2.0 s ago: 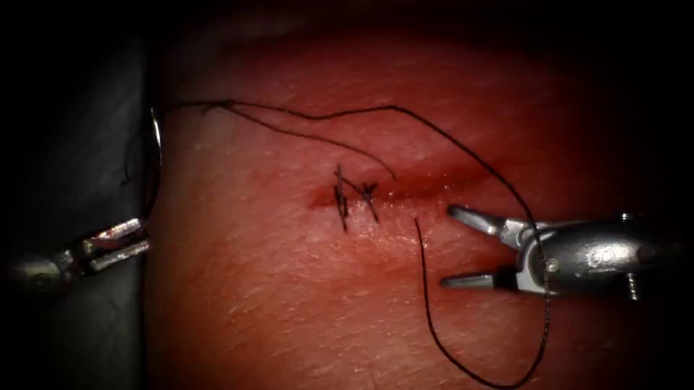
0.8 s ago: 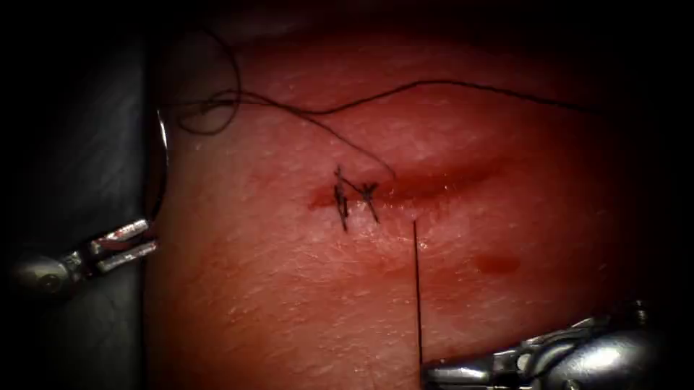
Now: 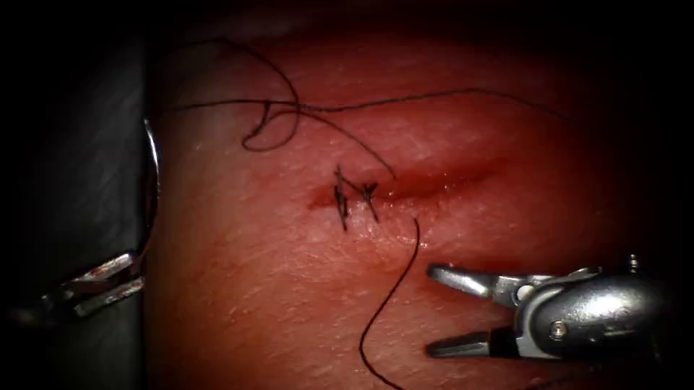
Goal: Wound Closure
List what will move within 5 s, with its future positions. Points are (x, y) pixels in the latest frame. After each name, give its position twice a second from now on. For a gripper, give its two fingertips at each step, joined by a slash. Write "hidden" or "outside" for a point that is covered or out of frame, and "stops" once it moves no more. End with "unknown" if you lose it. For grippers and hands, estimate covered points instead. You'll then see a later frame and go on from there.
curved suture needle: (157, 193) (163, 190) (167, 187) (171, 181) (171, 182) (170, 182) (170, 183) (170, 184) (169, 185) (171, 151) (173, 95)
long black suture thread: (370, 161) (367, 160) (374, 160) (424, 178) (426, 193) (427, 207) (426, 213) (417, 204) (403, 186) (400, 183) (403, 190)
short black thread scrap: (261, 120) (261, 120) (273, 122) (394, 162) (416, 166) stops
left gripper: (133, 258)/(143, 283) (137, 262)/(147, 288) (139, 257)/(151, 283) (144, 251)/(157, 277) (145, 252)/(158, 277) (144, 252)/(157, 278) (145, 253)/(158, 279) (145, 254)/(157, 280) (144, 255)/(156, 281) (147, 213)/(159, 238) (153, 141)/(166, 167)
right gripper: (428, 270)/(426, 350) (413, 198)/(408, 268) (414, 244)/(415, 255) outside outside (422, 242)/(421, 317) (389, 215)/(393, 284) (367, 257)/(372, 304) (357, 350)/(360, 365) (360, 373)/(365, 389) (372, 350)/(380, 389)

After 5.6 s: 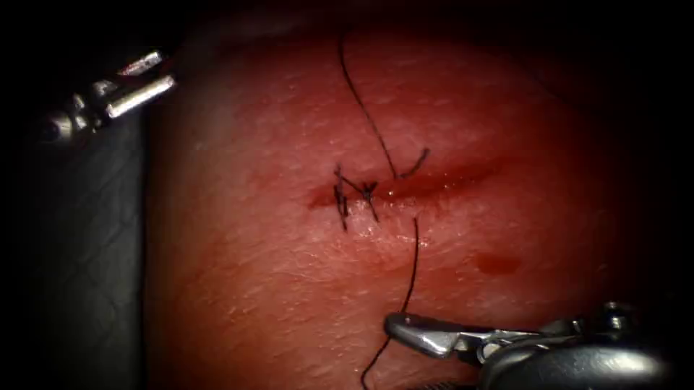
curved suture needle: (176, 27) (186, 24) (195, 22) (201, 24) (207, 29) (210, 33) (213, 36) (216, 38) stops
long black suture thread: (407, 198) (407, 198) (408, 200) (412, 204) (417, 208) stops
left gripper: (161, 55)/(173, 80) (170, 47)/(184, 71) (177, 44)/(191, 67) (182, 48)/(196, 71) (190, 55)/(202, 78) (194, 60)/(206, 82) (198, 63)/(210, 85) (201, 65)/(213, 87) stops
right gripper: (386, 322)/(399, 389) (402, 238)/(405, 303) (412, 213)/(410, 254) (405, 269)/(405, 279) (395, 310)/(395, 320) (401, 285)/(398, 304) (426, 181)/(413, 221) (441, 98)/(422, 150) (417, 92)/(405, 127) (393, 87)/(388, 104) (381, 90)/(380, 98)

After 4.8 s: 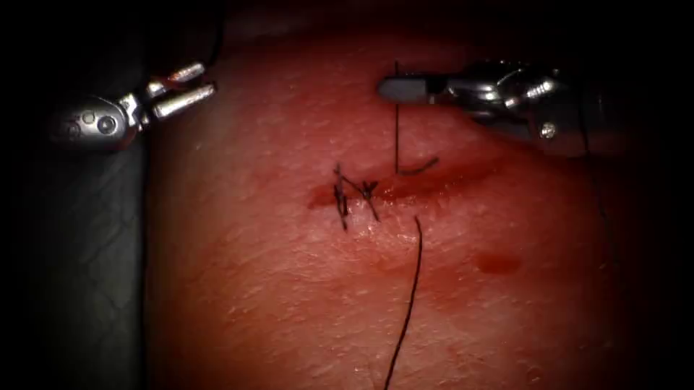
curved suture needle: (219, 40) (220, 42) (220, 42) (220, 42) (220, 42) (222, 43) (226, 43) (229, 41) (243, 43) (303, 65) (318, 76)
short black thread scrap: (420, 169) (422, 170) (419, 171) (426, 167) (463, 146) (510, 146) (553, 158) (557, 155) (561, 153) stops
left gripper: (203, 67)/(215, 88) (205, 69)/(217, 90) (205, 69)/(217, 90) (205, 69)/(217, 91) (206, 70)/(217, 92) (208, 71)/(220, 93) (211, 72)/(224, 93) (214, 70)/(227, 91) (230, 72)/(242, 93) (301, 88)/(309, 105) (282, 61)/(310, 143)
right gripper: (378, 83)/(378, 90) (390, 98)/(388, 115) (424, 107)/(419, 157) (441, 133)/(442, 180) (460, 135)/(461, 154) (495, 145)/(495, 152) (531, 157)/(531, 164) outside outside (470, 149)/(455, 216) (445, 157)/(432, 225)

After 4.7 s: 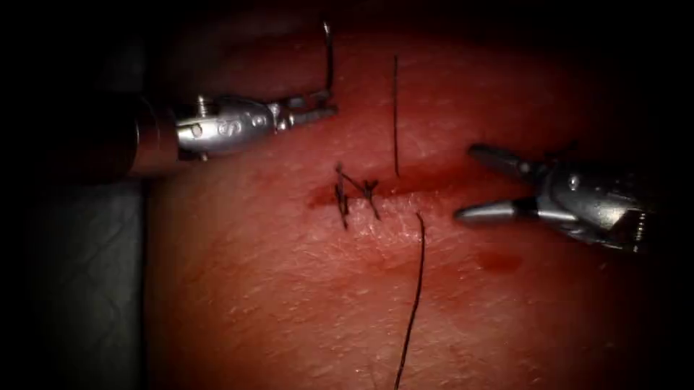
curved suture needle: (327, 74) (312, 78) (312, 78) (312, 78) (312, 78) (312, 78) (312, 79) (311, 84) stops
long black suture thread: (419, 208) (419, 208) (419, 208) (419, 208) (419, 208) (419, 210) (422, 221) (422, 225) (418, 228) (415, 220) (413, 208)
left gripper: (330, 94)/(335, 110) (250, 39)/(294, 165) (253, 107)/(284, 225) (371, 250)/(374, 339) (413, 309)/(411, 361) (447, 344)/(442, 367) (451, 288)/(447, 305) (463, 239)/(460, 255) (456, 248)/(453, 263) (444, 227)/(431, 299) (422, 235)/(410, 339)
right gripper: (470, 149)/(455, 216) (429, 163)/(416, 231) (488, 139)/(477, 208) (487, 143)/(475, 209) (486, 144)/(474, 210) (484, 146)/(472, 215) (476, 162)/(469, 236) (459, 194)/(456, 269) (431, 235)/(432, 260) (429, 203)/(430, 214) (440, 149)/(440, 160)

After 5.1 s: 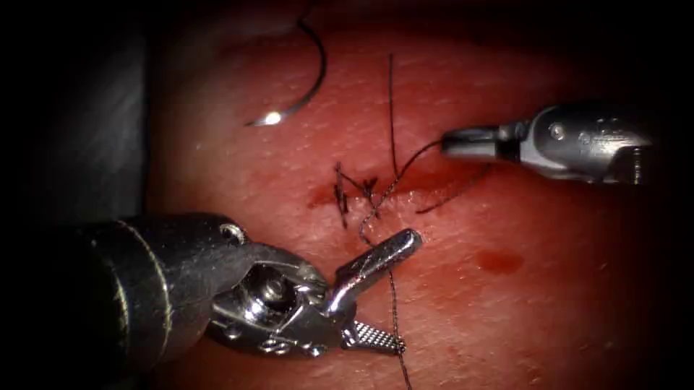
long black suture thread: (413, 206) (415, 201) (419, 212) (423, 225) (422, 222) (426, 222) (450, 224) (469, 227) (468, 230) (458, 238) (430, 216)
left gripper: (418, 236)/(406, 347) (443, 294)/(432, 352) (412, 302)/(409, 315) (352, 260)/(351, 273) (347, 274)/(345, 287) (357, 267)/(355, 280) (395, 229)/(391, 242) (433, 241)/(429, 254) (436, 252)/(432, 265) (411, 222)/(407, 235) (397, 124)/(391, 139)
right gripper: (442, 139)/(442, 149) (448, 122)/(448, 133) (464, 144)/(464, 156) (487, 164)/(489, 201) (491, 130)/(494, 199) (478, 97)/(479, 107) (406, 125)/(406, 137) (360, 114)/(358, 154) (345, 102)/(342, 178) (348, 144)/(351, 218) (326, 175)/(333, 248)

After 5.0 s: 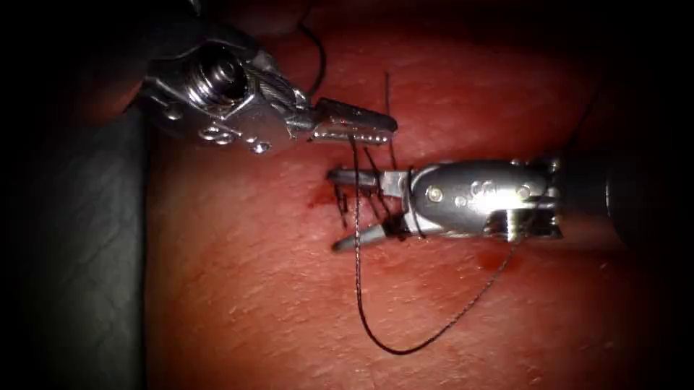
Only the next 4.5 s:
long black suture thread: (430, 216) (421, 192) (427, 208) (432, 224) (443, 234) (459, 236) (469, 236) (467, 235) (451, 225) (436, 216)
left gripper: (397, 124)/(391, 139) (367, 100)/(360, 112) (366, 137)/(360, 148) (366, 174)/(361, 185) (374, 196)/(370, 207) (397, 195)/(392, 206) (409, 196)/(405, 208) (407, 200)/(403, 213) (378, 160)/(375, 174) (351, 119)/(348, 134)
right gripper: (326, 175)/(333, 248) (327, 186)/(343, 259) (338, 163)/(350, 235) (348, 141)/(358, 211) (365, 123)/(368, 189) (392, 115)/(381, 170) (400, 115)/(385, 154) (379, 127)/(374, 144) (378, 139)/(377, 148) (386, 146)/(384, 156)

